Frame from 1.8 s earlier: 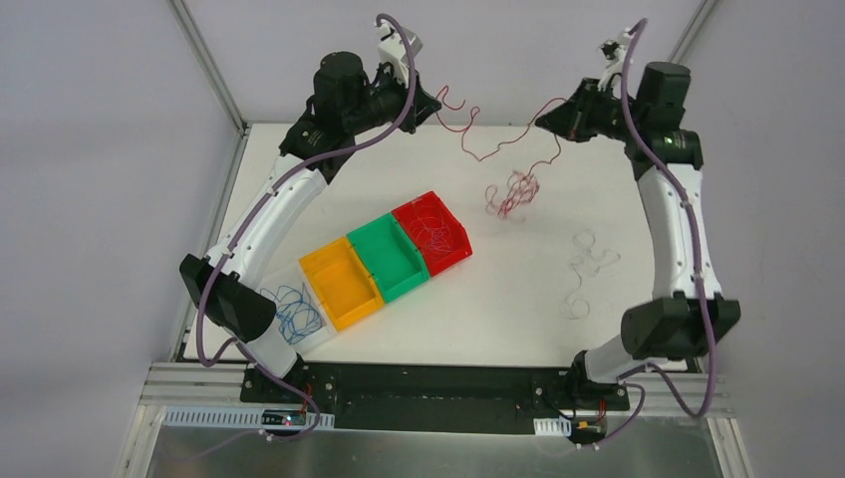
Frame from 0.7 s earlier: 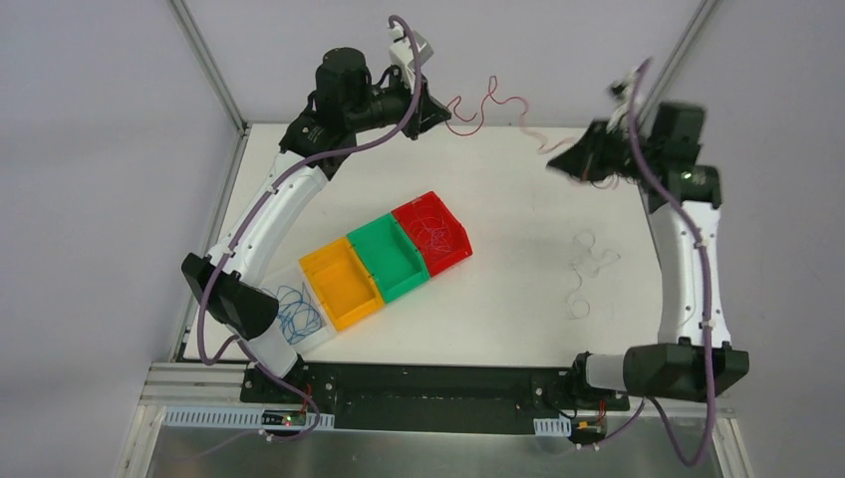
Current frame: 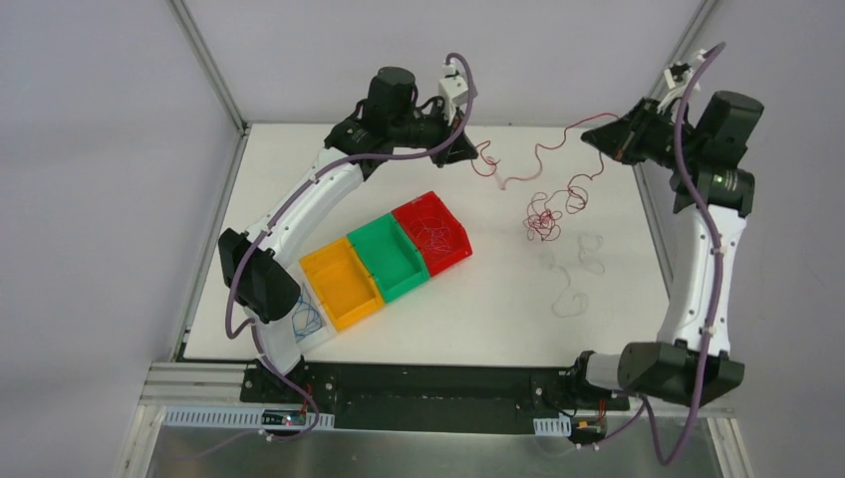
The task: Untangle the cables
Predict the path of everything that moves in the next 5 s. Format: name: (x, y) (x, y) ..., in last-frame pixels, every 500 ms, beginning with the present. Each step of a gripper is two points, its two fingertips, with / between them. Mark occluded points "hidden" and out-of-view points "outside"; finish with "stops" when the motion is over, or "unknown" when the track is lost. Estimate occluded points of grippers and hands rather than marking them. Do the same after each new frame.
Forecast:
red cable: (544, 164) (548, 189) (550, 209) (546, 215) (539, 207) (536, 198) (530, 174) (498, 125) (489, 137) (467, 165) (410, 212)
tangled red cable: (543, 218) (537, 237) (534, 248) (536, 250) (528, 246) (521, 238) (534, 248) (551, 261) (557, 262) stops
robot's left gripper: (480, 152)/(480, 154) (540, 173)/(541, 175) (559, 179)/(563, 188) (572, 191)/(573, 192) (551, 174)/(551, 174) (560, 164)/(561, 164) (552, 119)/(553, 119) (539, 48)/(539, 49) (527, 49)/(527, 50) (486, 89)/(486, 91) (427, 155)/(428, 156)
robot's right gripper: (582, 136)/(582, 136) (551, 160)/(551, 160) (551, 163)/(551, 163) (549, 160)/(550, 161) (566, 185)/(584, 196) (520, 230)/(545, 225) (540, 215)/(540, 215) (560, 268)/(562, 267) (535, 233)/(561, 219) (523, 230)/(550, 216) (522, 232)/(548, 218)

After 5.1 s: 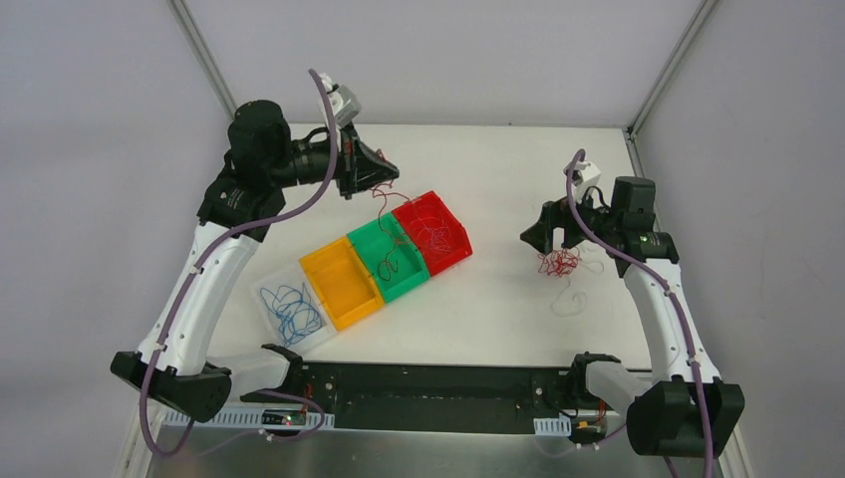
red cable: (392, 227) (382, 243) (383, 254) stops
tangled red cable: (558, 261) (558, 261) (558, 261) (558, 261) (558, 261) (558, 261) (558, 261) (556, 262) (551, 252) (542, 241) (534, 235)
thin white cable: (574, 280) (574, 280) (574, 280) (574, 280) (574, 280) (574, 280) (574, 280) (573, 283) (572, 280) (558, 272) (546, 267)
robot's left gripper: (400, 169)/(401, 170) (383, 223)/(384, 224) (400, 252)/(400, 253) (387, 241)/(396, 254) (390, 211)/(395, 225) (408, 223)/(409, 227) (384, 246)/(384, 248) (392, 205)/(394, 240) (400, 150)/(423, 179) (485, 191)/(502, 217) (523, 223)/(535, 234)
robot's right gripper: (522, 235)/(548, 220) (523, 242)/(549, 227) (525, 246)/(553, 231) (527, 250)/(555, 235) (529, 251)/(558, 235) (531, 252)/(560, 238) (540, 255)/(571, 243) (553, 273)/(581, 270) (566, 263)/(566, 263) (551, 242)/(551, 242) (547, 237)/(547, 237)

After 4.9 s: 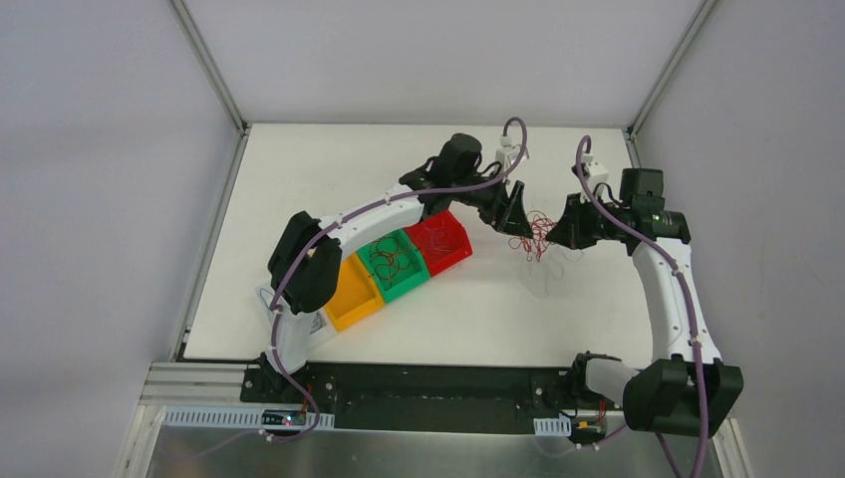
tangled red cable: (535, 235) (532, 232) (542, 207) (556, 181) (544, 192) (528, 206) (529, 204) (528, 205) (528, 197) (521, 160) (538, 184)
robot's left gripper: (522, 223)/(534, 234) (533, 229)/(542, 237) (542, 228)/(542, 229) (559, 170)/(559, 171) (532, 208)/(532, 209) (521, 213)/(521, 215) (520, 210)/(520, 212) (519, 212)/(519, 214) (520, 208)/(520, 210) (493, 147)/(493, 148) (451, 77)/(451, 78)
robot's right gripper: (547, 237)/(547, 237) (546, 235)/(546, 235) (548, 234)/(550, 234) (550, 230)/(557, 232) (552, 226)/(584, 219) (549, 205)/(568, 208) (559, 181)/(568, 186) (535, 192)/(544, 194) (532, 187)/(532, 187) (572, 196)/(572, 196) (610, 203)/(610, 203)

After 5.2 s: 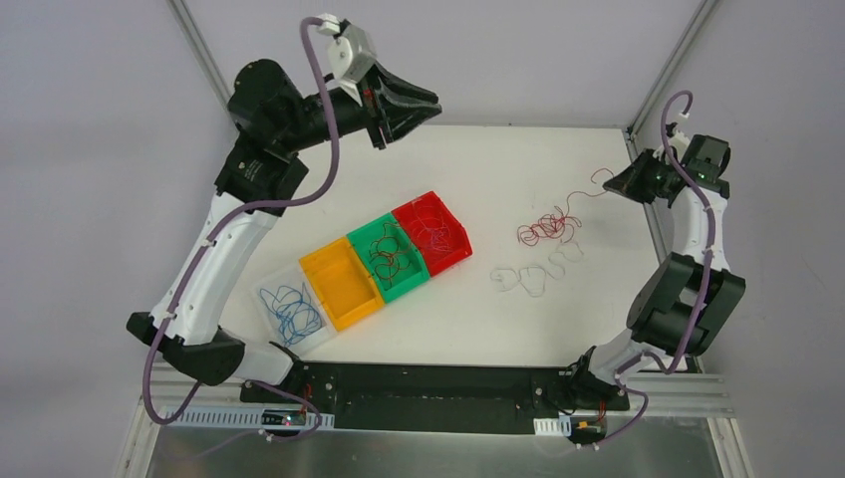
tangled red cable: (556, 222) (556, 221) (539, 217) (542, 209) (544, 201) (548, 196) (548, 197) (527, 224) (517, 243) (511, 248) (511, 251)
robot's left gripper: (438, 93)/(443, 103) (463, 172)/(477, 190) (498, 209)/(504, 234) (508, 216)/(517, 243) (537, 212)/(546, 228) (509, 230)/(510, 230) (510, 224)/(510, 225) (487, 256)/(488, 257) (480, 256)/(485, 271) (507, 218)/(512, 234) (502, 240)/(504, 259)
robot's right gripper: (606, 185)/(606, 185) (591, 151)/(591, 151) (582, 127)/(582, 127) (590, 100)/(590, 100) (595, 86)/(595, 86) (684, 49)/(684, 49) (776, 27)/(776, 27) (693, 80)/(693, 80) (621, 139)/(621, 139) stops

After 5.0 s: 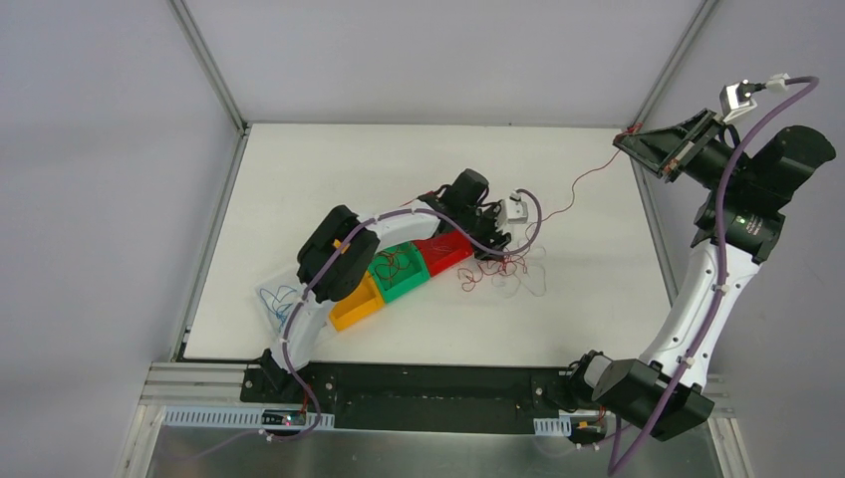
tangled red cable: (511, 251) (521, 246) (489, 160) (414, 132) (405, 152) (454, 171) (500, 189) (505, 192) (524, 200) (559, 216) (549, 210)
thin white cable: (522, 268) (522, 268) (497, 230) (437, 192) (434, 178) stops
robot's left gripper: (503, 240)/(505, 260) (505, 245)/(506, 246) (457, 81)/(458, 82) (346, 49)/(348, 49) (326, 85)/(327, 85) (444, 107)/(445, 108) (512, 122)/(513, 122) (522, 121)/(523, 121) (493, 127)/(496, 127) (480, 146)/(496, 155) (548, 174)/(554, 195)
robot's right gripper: (616, 138)/(616, 138) (672, 133)/(672, 133) (638, 249)/(638, 249) (648, 279)/(648, 279) (641, 281)/(641, 281) (592, 236)/(613, 231) (526, 210)/(544, 195) (496, 193)/(512, 179) (540, 180)/(540, 180) (576, 166)/(576, 166) (572, 166)/(572, 166)

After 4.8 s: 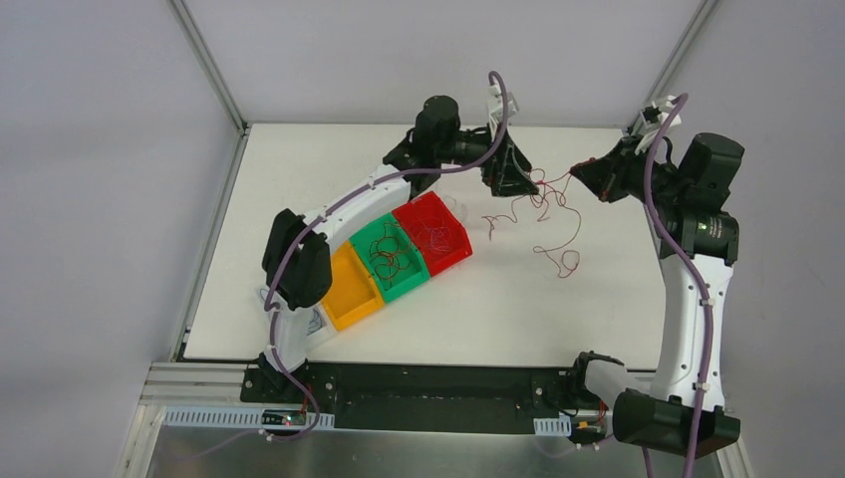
tangled red cable: (545, 213) (556, 206) (565, 177) (573, 189) (561, 181) (548, 172) (537, 178) (539, 185) (570, 201) (537, 199) (547, 206)
robot's left gripper: (532, 165)/(539, 188) (554, 181)/(554, 182) (517, 212)/(519, 214) (518, 185)/(532, 207) (566, 172)/(573, 189) (541, 198)/(542, 199) (524, 201)/(525, 202) (514, 197)/(517, 210) (510, 188)/(515, 214) (532, 194)/(536, 210) (538, 192)/(542, 216)
robot's right gripper: (573, 168)/(573, 168) (581, 147)/(581, 147) (601, 122)/(601, 122) (601, 117)/(601, 117) (599, 116)/(599, 116) (608, 107)/(608, 107) (595, 126)/(595, 126) (588, 134)/(588, 134) (587, 127)/(587, 127) (568, 131)/(568, 131) (566, 131)/(566, 131)

